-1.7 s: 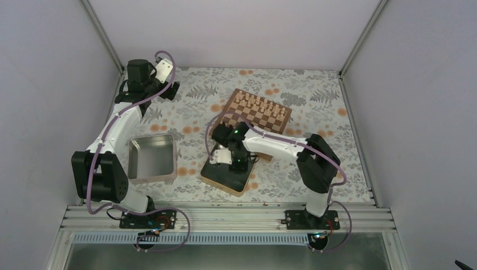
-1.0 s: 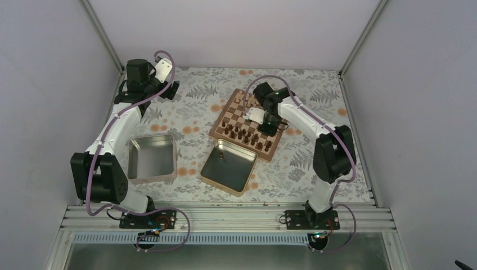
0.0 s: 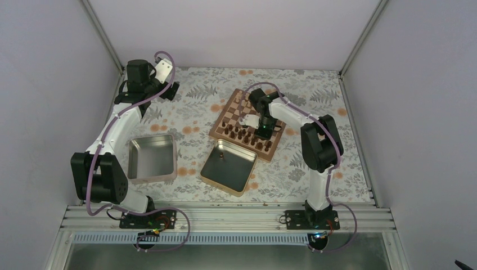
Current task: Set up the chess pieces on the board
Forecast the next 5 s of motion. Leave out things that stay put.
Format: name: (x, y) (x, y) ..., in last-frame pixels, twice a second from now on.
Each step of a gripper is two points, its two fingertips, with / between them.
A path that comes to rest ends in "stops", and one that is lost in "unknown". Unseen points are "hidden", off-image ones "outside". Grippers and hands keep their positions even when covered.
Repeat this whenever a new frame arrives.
robot's left gripper: (158, 70)/(178, 83) (157, 70)/(178, 83) (157, 70)/(178, 83) (157, 70)/(178, 83) (157, 70)/(178, 83) (178, 73)/(194, 91) (218, 126)/(220, 147) (220, 141)/(220, 155) (224, 147)/(224, 158) (223, 150)/(223, 158) (223, 152)/(223, 158)
robot's right gripper: (263, 139)/(264, 137) (262, 139)/(263, 138) (263, 140)/(264, 137) (262, 127)/(264, 122) (227, 146)/(227, 138) (232, 137)/(236, 122) (283, 96)/(301, 83) stops

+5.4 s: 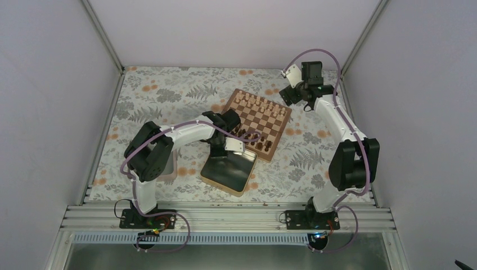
robot's left gripper: (222, 154)/(222, 157) (223, 155)/(223, 157) (226, 143)/(226, 145) (212, 129)/(212, 131) (216, 128)/(217, 130) (219, 125)/(220, 127) stops

